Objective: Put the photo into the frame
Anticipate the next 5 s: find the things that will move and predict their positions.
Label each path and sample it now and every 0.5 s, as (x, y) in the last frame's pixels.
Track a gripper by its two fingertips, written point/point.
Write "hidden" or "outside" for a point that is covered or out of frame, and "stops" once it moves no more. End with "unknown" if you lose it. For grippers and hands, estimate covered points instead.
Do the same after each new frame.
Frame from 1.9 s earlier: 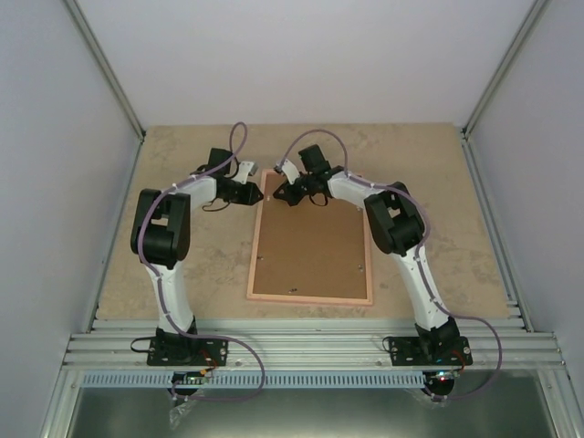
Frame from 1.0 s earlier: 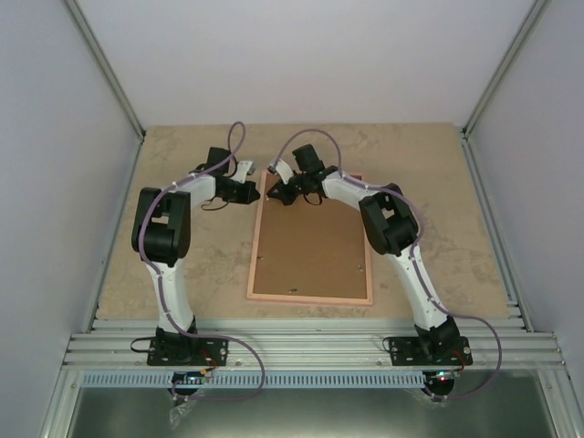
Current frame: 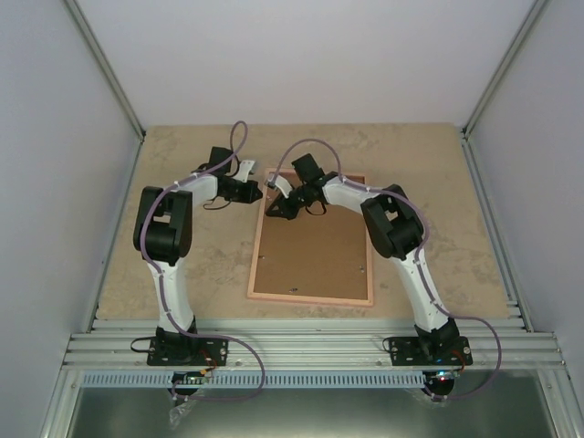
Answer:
robot's left gripper: (262, 196)/(262, 196) (262, 196)/(262, 196) (262, 196)/(262, 196) (263, 196)/(263, 196) (257, 194)/(261, 195) (272, 218)/(282, 236) (283, 276)/(284, 300) (293, 286)/(291, 305) (293, 292)/(291, 302) (293, 295)/(292, 303) (283, 232)/(292, 254)
robot's right gripper: (267, 214)/(268, 212) (273, 190)/(276, 186) (268, 200)/(271, 194) (268, 202)/(270, 197) (276, 203)/(278, 196) (308, 234)/(310, 230) (317, 265)/(318, 263) (314, 276)/(315, 274) (314, 276)/(315, 274) (314, 275)/(315, 274) (327, 216)/(332, 203)

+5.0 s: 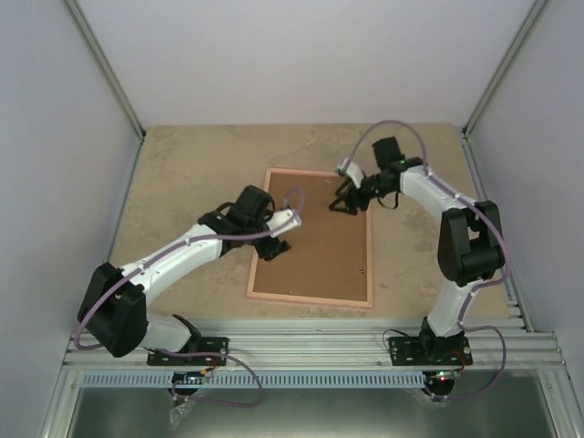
pink picture frame: (314, 236) (314, 236) (313, 238) (313, 239) (313, 239) (313, 239) (312, 239) (309, 242) (300, 237) stops
robot's left gripper: (279, 227)/(290, 248) (263, 210)/(280, 224) (264, 212)/(280, 224) (265, 212)/(281, 224) (265, 212)/(281, 224) (265, 213)/(281, 225) (266, 213)/(281, 225) (258, 207)/(275, 218) (252, 205)/(269, 216) (239, 193)/(265, 208) (223, 185)/(252, 199)
robot's right gripper: (330, 209)/(335, 195) (333, 173)/(345, 156) (329, 183)/(338, 167) (325, 183)/(331, 173) (327, 180)/(331, 173) (326, 182)/(330, 174) (326, 180)/(328, 174) (323, 182)/(326, 173) (319, 178)/(323, 171) (318, 179)/(329, 159) (339, 157)/(355, 135)

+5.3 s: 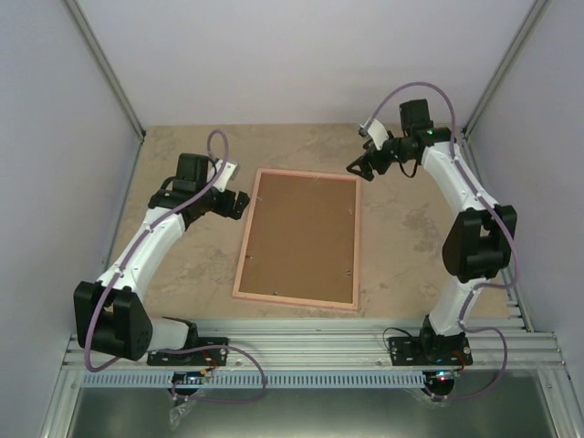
pink picture frame: (299, 236) (299, 236) (299, 236) (299, 236) (299, 236) (299, 236) (299, 236) (299, 236) (299, 236) (302, 237) (313, 242)
robot's left gripper: (218, 188)/(248, 201) (220, 195)/(249, 207) (223, 198)/(251, 211) (225, 199)/(253, 212) (226, 199)/(254, 212) (230, 200)/(257, 212) stops
robot's right gripper: (348, 169)/(364, 148) (357, 210)/(372, 190) (372, 215)/(390, 196) (384, 223)/(404, 204) (387, 233)/(406, 212) (385, 233)/(405, 214) (354, 225)/(373, 208) (349, 216)/(367, 205) (349, 211)/(363, 203) (351, 211)/(362, 204) (356, 204)/(362, 201)

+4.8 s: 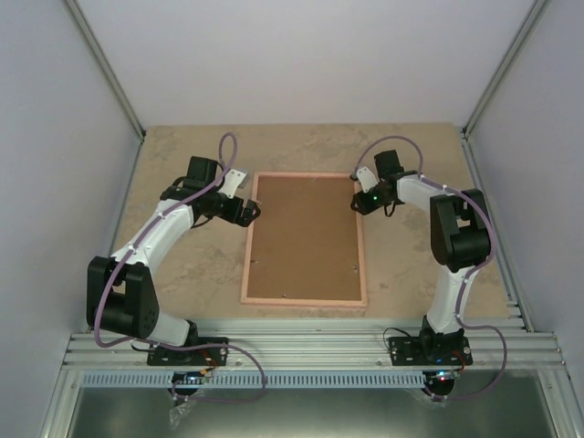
pink picture frame: (305, 237) (323, 247) (329, 251) stops
robot's left gripper: (233, 201)/(259, 213) (233, 201)/(259, 213) (233, 201)/(259, 213) (233, 202)/(259, 213) (235, 201)/(260, 212) (235, 201)/(261, 212) (235, 200)/(261, 211) (235, 200)/(261, 212) (235, 201)/(261, 212) (235, 201)/(261, 212) (227, 223)/(244, 238)
robot's right gripper: (353, 208)/(361, 203) (356, 204)/(362, 200) (360, 203)/(370, 197) (370, 233)/(383, 223) (387, 256)/(400, 240) (389, 265)/(400, 252) (392, 259)/(397, 254) (389, 259)/(398, 250) (389, 255)/(393, 251) (386, 249)/(396, 239) (398, 242)/(409, 231)

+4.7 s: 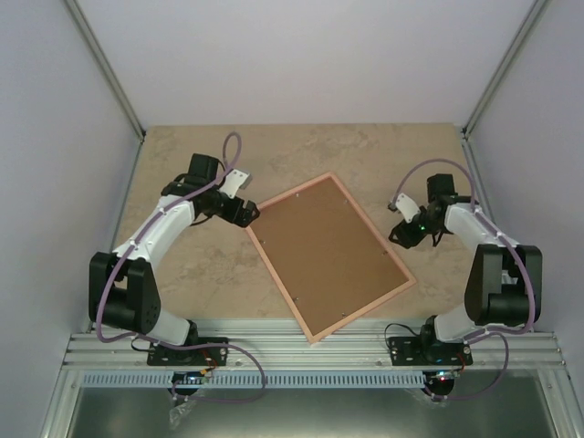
pink picture frame: (326, 252) (326, 252) (326, 252) (316, 214) (317, 202) (318, 200) (318, 202) (317, 203) (318, 208) (319, 215) (321, 216)
robot's left gripper: (234, 202)/(258, 215) (226, 238)/(238, 250) (240, 239)/(247, 246) (254, 198)/(261, 203) (270, 192)/(284, 213) (308, 239)/(311, 261) (321, 256)/(321, 264) (327, 259)/(327, 265) (336, 262)/(336, 267) (336, 269)/(336, 274) (333, 252)/(333, 273)
robot's right gripper: (391, 239)/(403, 228) (396, 252)/(405, 242) (388, 261)/(394, 252) (366, 250)/(372, 244) (370, 209)/(383, 198) (406, 177)/(431, 165) (398, 201)/(418, 199) (383, 216)/(397, 220) (368, 217)/(375, 228) (361, 217)/(364, 227) (363, 219)/(364, 223)

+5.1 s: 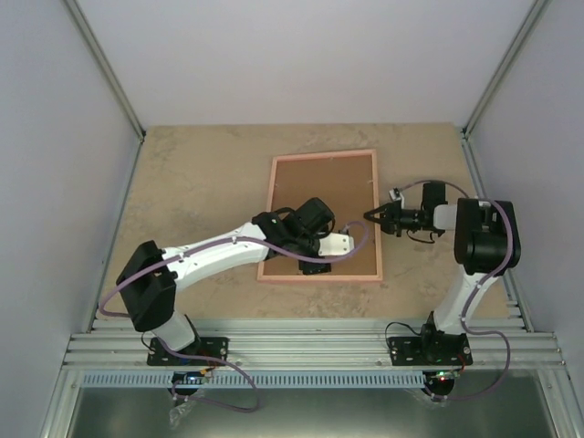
pink picture frame: (322, 216) (329, 211) (332, 182) (331, 152) (334, 153) (319, 200) (310, 218) (311, 224) stops
robot's left gripper: (328, 240)/(330, 267) (277, 187)/(296, 217) (225, 174)/(255, 189) (193, 166)/(227, 170) (151, 168)/(184, 160) (153, 171)/(183, 161) (157, 173)/(186, 163) (167, 177)/(195, 168) (202, 178)/(229, 180) (238, 153)/(262, 158) (265, 155)/(287, 160)
robot's right gripper: (365, 216)/(366, 219) (371, 207)/(373, 211) (376, 184)/(379, 186) (369, 151)/(374, 148) (345, 165)/(349, 157) (318, 219)/(319, 212) (307, 258)/(306, 240) (300, 288)/(295, 256) (318, 256)/(323, 219) (342, 291)/(338, 260) (342, 319)/(334, 297)

